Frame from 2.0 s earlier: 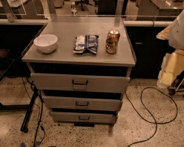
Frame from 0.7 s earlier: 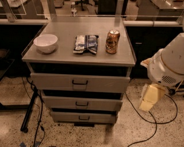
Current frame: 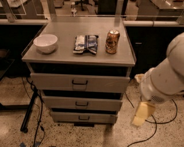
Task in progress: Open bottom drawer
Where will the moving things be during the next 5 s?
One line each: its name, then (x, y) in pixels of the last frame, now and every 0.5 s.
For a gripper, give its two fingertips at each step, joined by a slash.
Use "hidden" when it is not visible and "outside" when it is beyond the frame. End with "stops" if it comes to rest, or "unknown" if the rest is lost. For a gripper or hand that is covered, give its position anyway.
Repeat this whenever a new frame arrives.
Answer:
robot gripper with yellow fingers: (135, 77)/(135, 125) (131, 84)/(129, 129) (127, 90)/(123, 133) (123, 96)/(118, 136) (121, 100)/(116, 138) (120, 104)/(114, 140) (118, 109)/(112, 142) (116, 112)/(108, 144) (113, 115)/(105, 145) (111, 117)/(103, 145) (110, 119)/(101, 146)

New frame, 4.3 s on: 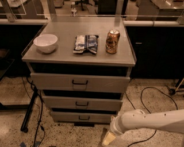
robot gripper with yellow fingers: (112, 116)/(103, 145) (110, 118)/(101, 145) (109, 120)/(99, 146) (108, 121)/(98, 145) (107, 120)/(96, 143) (107, 119)/(95, 141) (105, 117)/(93, 138) (103, 115)/(91, 135) (102, 112)/(90, 131) (102, 113)/(90, 132) (104, 115)/(92, 135)

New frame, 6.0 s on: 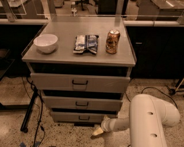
gray drawer with black handle: (84, 117) (84, 117) (84, 117) (84, 117) (84, 118) (84, 119) (84, 119) (84, 121) stops
robot gripper with yellow fingers: (106, 116)/(93, 135) (105, 112)/(93, 131) (103, 112)/(92, 130) (103, 113)/(92, 131) (103, 114)/(93, 134) (103, 115)/(93, 136) (104, 115)/(93, 137) (105, 119)/(94, 141) (106, 123)/(95, 146) (104, 120)/(94, 143) (102, 118)/(93, 140)

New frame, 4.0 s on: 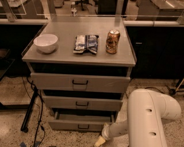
robot gripper with yellow fingers: (106, 123)/(95, 146) (104, 120)/(94, 143) (102, 118)/(93, 140) (102, 117)/(93, 139) (105, 120)/(96, 142) (106, 122)/(98, 143) (105, 121)/(97, 142) (105, 120)/(97, 142) (105, 120)/(97, 142) (105, 120)/(97, 142) (105, 121)/(97, 144)

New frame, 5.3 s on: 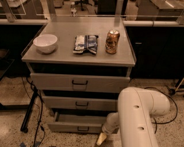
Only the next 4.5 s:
robot gripper with yellow fingers: (106, 122)/(98, 145) (108, 126)/(101, 146) (111, 129)/(104, 146) (109, 128)/(102, 146) (108, 127)/(101, 146) (106, 125)/(99, 146) (103, 123)/(97, 146) (102, 122)/(97, 145) (103, 124)/(97, 146) (104, 126)/(99, 146)

